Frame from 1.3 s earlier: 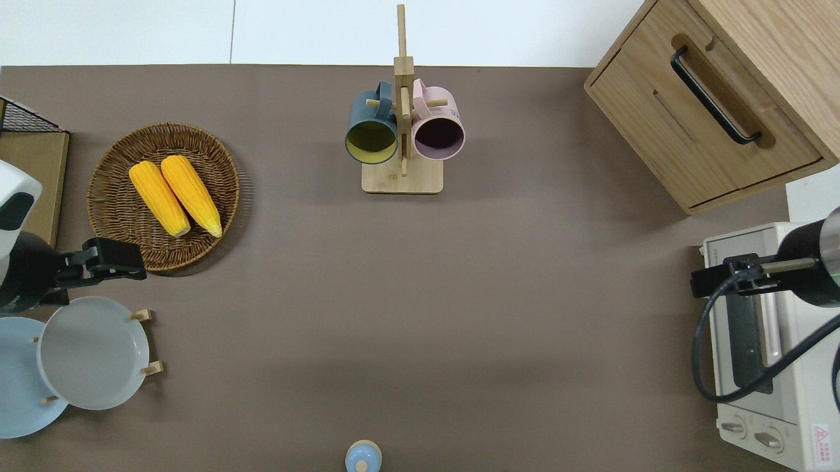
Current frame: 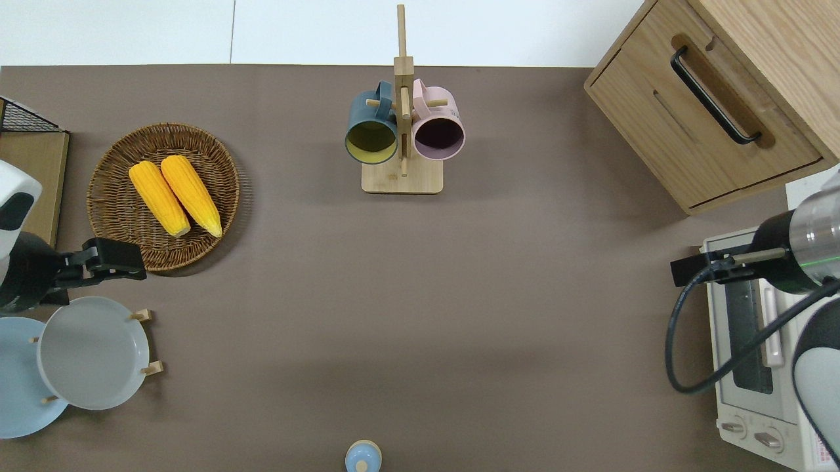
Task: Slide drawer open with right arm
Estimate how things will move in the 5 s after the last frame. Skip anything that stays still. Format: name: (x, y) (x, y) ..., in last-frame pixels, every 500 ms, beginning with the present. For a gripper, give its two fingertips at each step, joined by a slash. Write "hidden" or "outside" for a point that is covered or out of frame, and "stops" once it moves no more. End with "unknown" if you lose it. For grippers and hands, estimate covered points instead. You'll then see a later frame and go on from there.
wooden drawer with black handle: (795, 47) (795, 47) (795, 47) (795, 47) (795, 47) (795, 47) (795, 47) (795, 47) (795, 47) (793, 49) (778, 58)
robot's right gripper: (747, 268)/(677, 277) (731, 248)/(662, 258) (719, 228)/(649, 247) (710, 207)/(643, 235) (700, 180)/(646, 214) (704, 150)/(660, 181) (725, 113)/(678, 145) (730, 95)/(685, 127) (737, 82)/(694, 113) (731, 85)/(712, 99) (718, 93)/(709, 99)

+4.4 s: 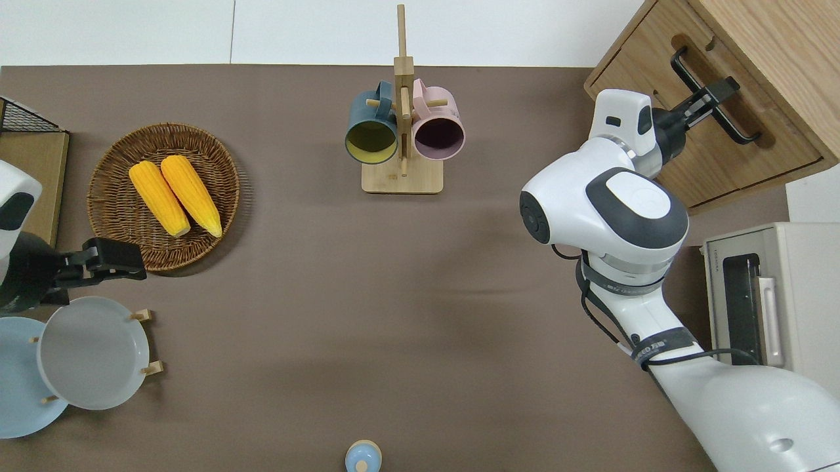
wooden drawer with black handle: (795, 47) (781, 56) (767, 66) (729, 92) (694, 119) (676, 134) (664, 144) stops
small green carton: hidden hidden (734, 106) (698, 132) (663, 158) (644, 174) (633, 185) stops
robot's right gripper: (734, 82)/(708, 102) (720, 92)/(711, 98) (696, 109)/(688, 115) (648, 144)/(641, 149) (611, 175)/(604, 180) (593, 192)/(586, 196) (584, 201)/(578, 205) (591, 203)/(574, 214) (597, 200)/(560, 222) (569, 225)/(535, 244) (578, 234)/(533, 253)

